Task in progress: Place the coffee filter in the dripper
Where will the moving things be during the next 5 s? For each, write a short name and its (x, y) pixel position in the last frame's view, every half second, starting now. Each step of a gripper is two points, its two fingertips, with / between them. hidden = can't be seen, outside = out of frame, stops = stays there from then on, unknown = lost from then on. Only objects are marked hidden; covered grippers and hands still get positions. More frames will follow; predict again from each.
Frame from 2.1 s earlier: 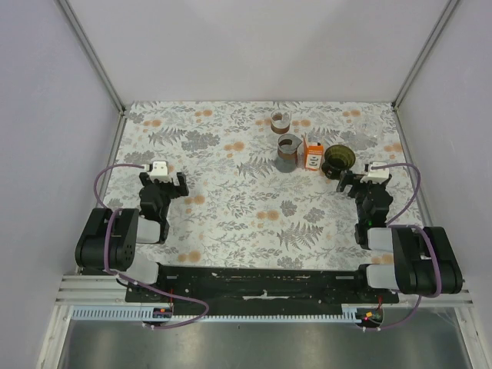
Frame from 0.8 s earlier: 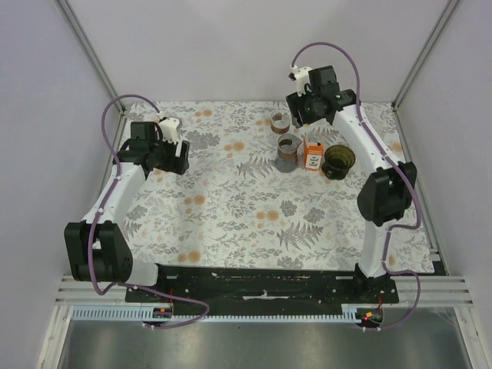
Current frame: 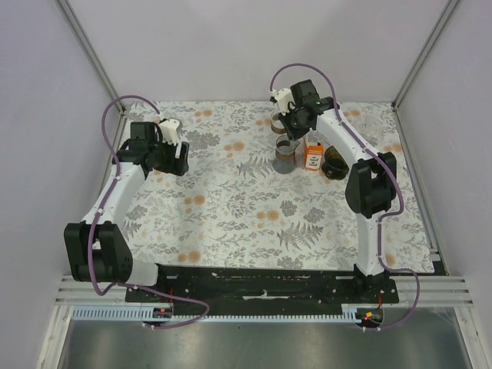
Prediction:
glass carafe: (285, 155) (266, 170) (245, 182) stops
dark green dripper: (338, 161) (338, 161) (338, 161) (338, 161) (338, 161) (338, 151) (326, 124) (259, 145) (244, 161) stops
robot's right gripper: (290, 139)/(291, 137) (273, 158)/(273, 158) (249, 168)/(257, 164) (328, 124)/(350, 124) (348, 154)/(358, 156) (357, 152)/(357, 152) (347, 114)/(347, 114) (271, 134)/(271, 134) (256, 149)/(256, 149) (255, 150)/(255, 150) (253, 146)/(262, 144)

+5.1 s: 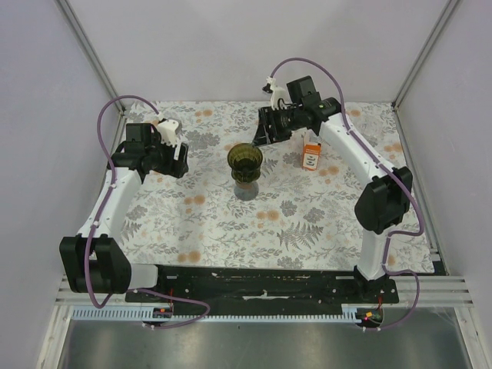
orange filter box: (311, 155) (311, 155) (311, 155) (306, 153) (290, 152) (257, 177) (250, 184) (253, 181) (252, 182) (245, 189) (246, 203)
white paper coffee filter: hidden hidden hidden hidden (289, 149) (257, 172) (252, 179) (254, 177) (253, 178) (245, 184) (246, 197)
robot's left gripper: (167, 162)/(187, 169) (167, 162)/(187, 169) (167, 162)/(186, 169) (165, 164)/(185, 171) (179, 144)/(193, 156) (228, 152)/(232, 168) (239, 167)/(240, 184) (246, 181)/(246, 187) (244, 173)/(244, 173) (241, 170)/(241, 170) (236, 184)/(236, 184)
robot's right gripper: (253, 146)/(263, 143) (310, 115)/(328, 114) (318, 144)/(324, 144) (328, 142)/(328, 142) (303, 141)/(303, 141) (266, 163)/(266, 163) (257, 170)/(257, 170) (255, 170)/(255, 170) (256, 170)/(256, 170) (254, 174)/(254, 174) (255, 189)/(255, 189)

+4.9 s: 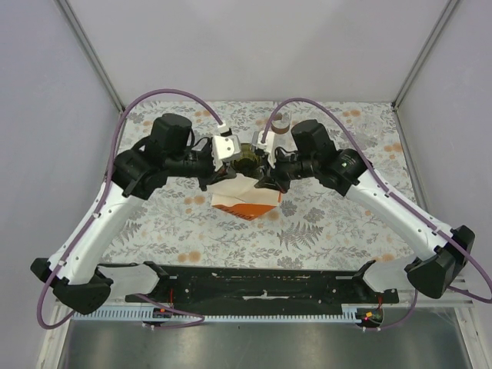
orange filter box: (246, 198) (247, 220) (249, 224) (251, 225) (254, 225) stops
white paper coffee filter: (245, 191) (247, 213) (246, 218) (248, 219) (250, 220) (250, 221) (248, 221) stops
robot's left gripper: (236, 175)/(236, 175) (237, 209)/(237, 209) (237, 218)/(237, 218) (236, 220)/(236, 220) (237, 223)/(237, 223) (238, 223)/(238, 223) (242, 222)/(242, 222) (246, 218)/(246, 218) (243, 207)/(243, 212) (247, 208)/(247, 215) (250, 209)/(251, 216)
robot's right gripper: (255, 185)/(255, 185) (255, 205)/(255, 205) (257, 210)/(257, 210) (259, 212)/(259, 211) (258, 212)/(262, 203) (262, 217)/(264, 206) (259, 223)/(260, 215) (255, 220)/(255, 219) (260, 221)/(260, 221) stops

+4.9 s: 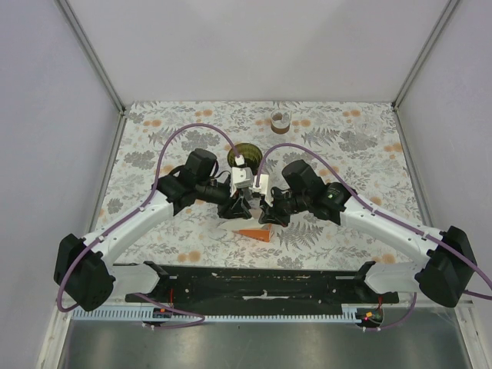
orange filter box: (255, 225) (255, 225) (255, 225) (255, 225) (255, 225) (255, 225) (255, 225) (257, 225) (287, 205) (311, 191) (321, 189)
white paper coffee filter: (244, 221) (246, 221) (248, 220) (249, 218) (247, 202) (242, 187) (216, 161) (211, 159) (209, 158) (211, 159) (216, 163)
robot's left gripper: (250, 209)/(251, 216) (250, 209)/(251, 217) (250, 208)/(251, 217) (246, 205)/(247, 218) (244, 203)/(244, 203) (239, 190)/(239, 190) (211, 165)/(211, 165) (206, 165)/(206, 165) (205, 164)/(205, 164) (206, 165)/(206, 165) (211, 168)/(211, 168)
robot's right gripper: (259, 221)/(259, 221) (260, 220)/(260, 220) (261, 220)/(261, 220) (261, 212)/(261, 212) (265, 210)/(266, 201) (268, 208)/(272, 189) (258, 217)/(266, 201) (266, 213)/(266, 213) (297, 197)/(297, 197) (333, 181)/(333, 181) (329, 180)/(337, 179)

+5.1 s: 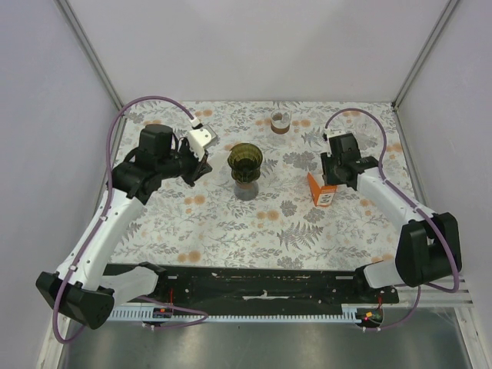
white paper coffee filter: (216, 163) (216, 164) (225, 181) (225, 175) hidden hidden (234, 144) (231, 142) (229, 161) (231, 167) (237, 172)
robot's left gripper: (211, 169)/(211, 169) (211, 169)/(211, 169) (220, 184)/(220, 184) (220, 188)/(221, 190) (201, 137)/(217, 153) (214, 124)/(230, 128) (230, 134)/(230, 134) (225, 141)/(225, 141) (223, 166)/(223, 166) (225, 178)/(225, 178) (216, 175)/(218, 186)
robot's right gripper: (328, 180)/(337, 178) (317, 158)/(337, 153) (247, 191)/(253, 164) (229, 186)/(229, 186) (252, 137)/(252, 137) (243, 139)/(243, 139) (235, 145)/(235, 145) (232, 177)/(249, 147) (240, 192)/(248, 159) (227, 181)/(227, 179) (238, 181)/(238, 181)

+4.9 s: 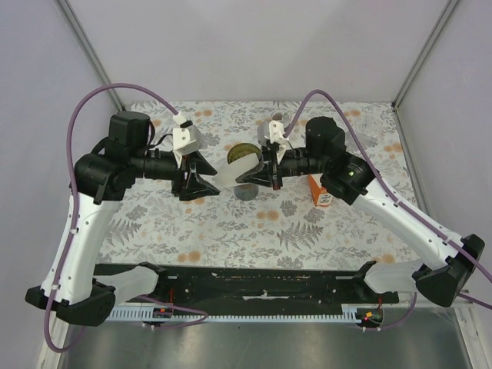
white paper coffee filter: (236, 171) (238, 174) (239, 175) (246, 165) (255, 153) (263, 141) (272, 128) (256, 114) (250, 115) (243, 129) (236, 145)
robot's left gripper: (218, 174)/(220, 191) (216, 175)/(217, 178) (216, 173)/(216, 176) (219, 174)/(219, 179) (221, 181)/(221, 181) (218, 179)/(219, 189) (209, 132)/(222, 149) (225, 99)/(237, 104) (245, 107)/(245, 107) (233, 109)/(233, 109) (225, 134)/(225, 134)
robot's right gripper: (237, 179)/(237, 179) (238, 184)/(238, 184) (238, 186)/(238, 186) (237, 187)/(237, 187) (239, 181)/(239, 181) (246, 169)/(246, 169) (265, 122)/(265, 122) (259, 102)/(259, 102) (253, 104)/(253, 104) (251, 116)/(271, 95) (254, 150)/(259, 110)

